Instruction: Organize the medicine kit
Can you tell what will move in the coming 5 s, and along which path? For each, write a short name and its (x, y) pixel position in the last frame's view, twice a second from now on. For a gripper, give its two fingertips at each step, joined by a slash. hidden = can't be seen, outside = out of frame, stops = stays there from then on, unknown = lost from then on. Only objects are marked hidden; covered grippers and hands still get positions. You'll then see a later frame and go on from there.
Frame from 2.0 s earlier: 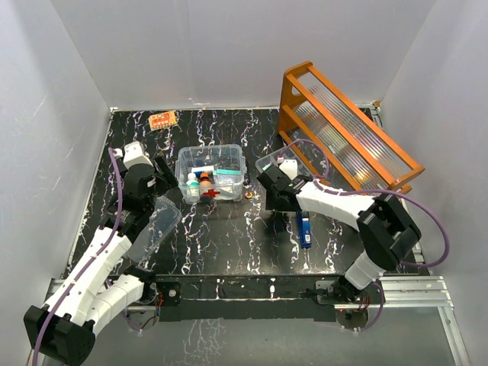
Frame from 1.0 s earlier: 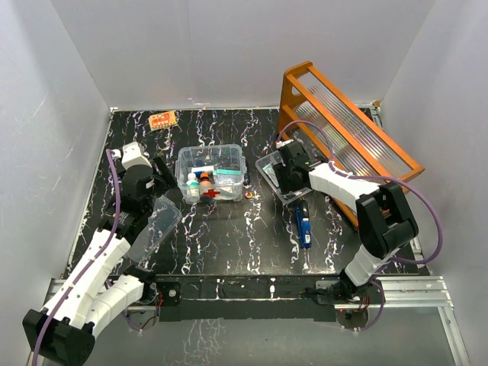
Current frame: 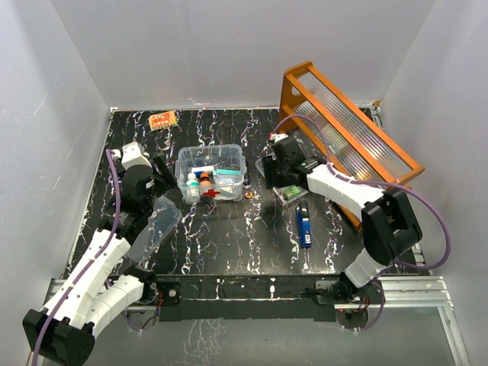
small round red tin: (249, 195) (249, 195) (249, 195) (248, 206) hidden hidden hidden hidden hidden hidden hidden
robot's right gripper: (267, 184)/(281, 181) (256, 191)/(264, 191) (248, 188)/(252, 189) (246, 195)/(249, 195) (244, 213)/(251, 212) (244, 218)/(254, 215) (244, 215)/(250, 213) (252, 205)/(259, 203) (279, 173)/(286, 174) (278, 157)/(284, 157) (278, 153)/(285, 153)

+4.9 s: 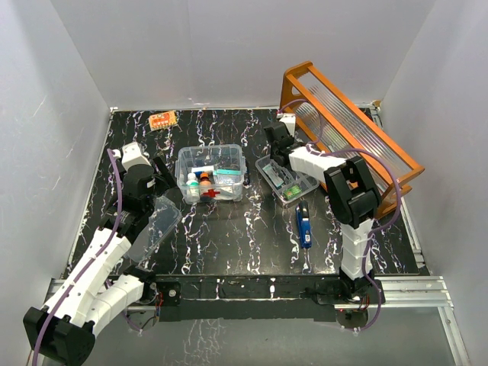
clear medicine box with red cross: (211, 174) (211, 174) (211, 174) (211, 174) (211, 174) (212, 174) (213, 174) (213, 176) (218, 186) (220, 192) (220, 193)
clear divider tray: (287, 175) (287, 175) (287, 175) (286, 175) (285, 175) (284, 173) (281, 169) (279, 165) (279, 156) (267, 161) (238, 169)
small green packet: (291, 193) (291, 193) (291, 193) (291, 192) (291, 191) (287, 191) (284, 187) (281, 184) (280, 177) (272, 181) (252, 184)
robot's left gripper: (147, 178)/(168, 170) (147, 178)/(168, 170) (147, 178)/(168, 170) (148, 178)/(169, 170) (149, 179)/(169, 171) (160, 180)/(180, 173) (172, 183)/(184, 179) (178, 181)/(182, 181) (182, 184)/(186, 185) (181, 187)/(195, 188) (147, 172)/(165, 167)
robot's right gripper: (279, 152)/(285, 153) (275, 156)/(286, 156) (277, 161)/(288, 158) (283, 175)/(291, 172) (282, 176)/(288, 174) (281, 175)/(286, 173) (279, 169)/(284, 168) (276, 166)/(281, 165) (278, 154)/(283, 153) (262, 158)/(267, 156) (233, 168)/(237, 165)

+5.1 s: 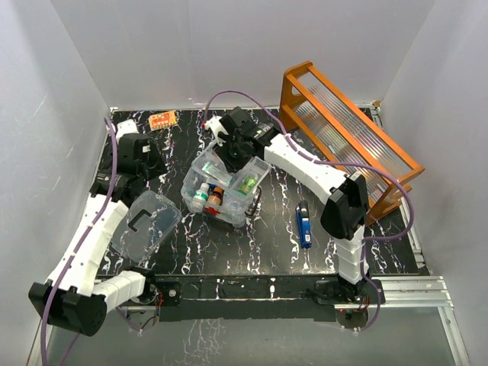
clear medicine box with red cross: (220, 193) (220, 193) (220, 193) (220, 193) (220, 193) (220, 193) (220, 193) (219, 192) (214, 184) stops
clear divider tray: (231, 171) (222, 182) (220, 185) (220, 185) (220, 185) (220, 185) (220, 185) (220, 183) (215, 176) stops
small green packet: (247, 185) (241, 193) (239, 195) (239, 197) (239, 197) (239, 197) (239, 197) hidden (237, 186) (236, 180) (236, 180)
robot's left gripper: (139, 170)/(158, 163) (143, 169)/(162, 160) (153, 174)/(171, 166) (157, 176)/(175, 168) (163, 177)/(179, 170) (169, 181)/(186, 174) (176, 186)/(189, 180) (180, 188)/(192, 183) (180, 189)/(192, 184) (163, 187)/(180, 179) (138, 207)/(156, 191)
robot's right gripper: (229, 170)/(232, 166) (219, 184)/(222, 179) (218, 185)/(220, 180) (218, 187)/(221, 183) (217, 188)/(223, 179) (223, 172)/(239, 160) (242, 206)/(262, 196) (238, 216)/(252, 209) (241, 202)/(254, 198) (242, 198)/(257, 195) (239, 200)/(253, 196)

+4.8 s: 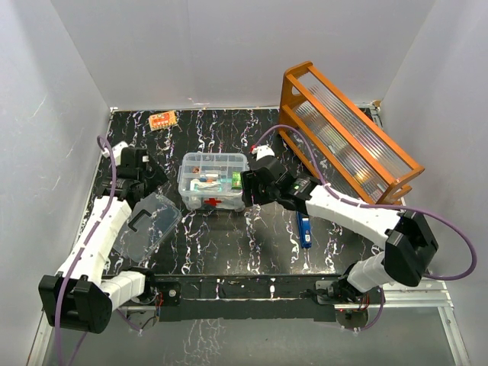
clear medicine box with red cross: (213, 181) (213, 181) (214, 179) (215, 172) stops
clear divider tray: (213, 174) (213, 174) (214, 171) (215, 164) stops
clear lid with black handle: (146, 226) (146, 226) (146, 226) (151, 228) (170, 235) (184, 242) (191, 245) (193, 246) (200, 246) (212, 247) (215, 247)
small green packet: (236, 180) hidden (237, 175) (239, 163) hidden hidden (239, 163) stops
robot's left gripper: (140, 193)/(160, 178) (128, 219)/(144, 200) (115, 220)/(130, 199) (130, 216)/(141, 195) (155, 214)/(167, 198) (172, 219)/(179, 211) (180, 222)/(188, 213) (151, 228)/(167, 212) (161, 237)/(174, 224) (184, 227)/(193, 219) (180, 225)/(190, 217)
robot's right gripper: (243, 198)/(259, 194) (220, 213)/(232, 207) (206, 207)/(218, 201) (213, 193)/(228, 188) (212, 196)/(228, 192) (217, 204)/(233, 201) (218, 210)/(233, 207) (216, 211)/(233, 208) (218, 213)/(234, 210) (220, 222)/(234, 206) (219, 235)/(226, 215)

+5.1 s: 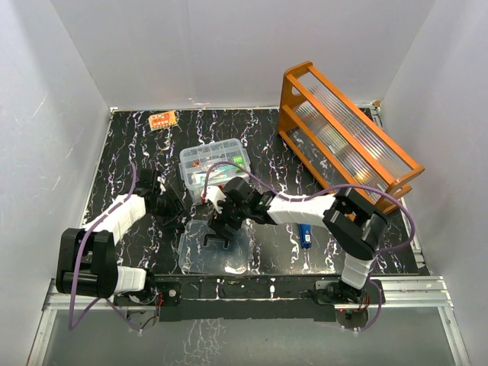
clear lid with black handle: (215, 247) (212, 245) (214, 245) (217, 244) (218, 245) (217, 245) (215, 246) (215, 248) (216, 248) (222, 250) (226, 251)
robot's left gripper: (180, 225)/(190, 217) (176, 226)/(189, 216) (174, 233)/(193, 218) (178, 235)/(197, 219) (177, 234)/(196, 218) (178, 235)/(196, 218) (179, 239)/(197, 221) (178, 239)/(197, 221) (178, 237)/(196, 221) (187, 234)/(200, 224) (193, 238)/(203, 230)
robot's right gripper: (217, 236)/(224, 216) (214, 234)/(219, 218) (215, 234)/(218, 220) (219, 232)/(222, 219) (219, 229)/(223, 214) (218, 235)/(222, 219) (218, 232)/(220, 220) (221, 223)/(222, 219) (228, 216)/(240, 207) (252, 237)/(269, 238) (255, 258)/(274, 260)

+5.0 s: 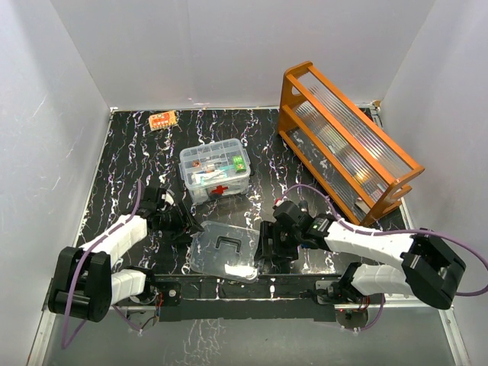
clear lid with black handle: (226, 251) (233, 251) (233, 249) (233, 246) (233, 243) (233, 243) (230, 234) (226, 215) (217, 194) (217, 187) (217, 177)
robot's left gripper: (193, 238)/(203, 230) (197, 244)/(206, 236) (199, 242)/(208, 233) (197, 241)/(206, 233) (191, 248)/(205, 235) (197, 244)/(205, 237) (195, 235)/(204, 227) (192, 219)/(200, 212) (185, 201)/(195, 193) (184, 198)/(193, 189) (182, 185)/(192, 176)
robot's right gripper: (255, 258)/(274, 261) (254, 261)/(271, 264) (254, 261)/(268, 262) (257, 253)/(271, 253) (259, 240)/(276, 241) (257, 239)/(268, 239) (257, 229)/(268, 229) (254, 209)/(266, 209) (244, 177)/(256, 177) (242, 168)/(254, 168) (240, 153)/(252, 154)

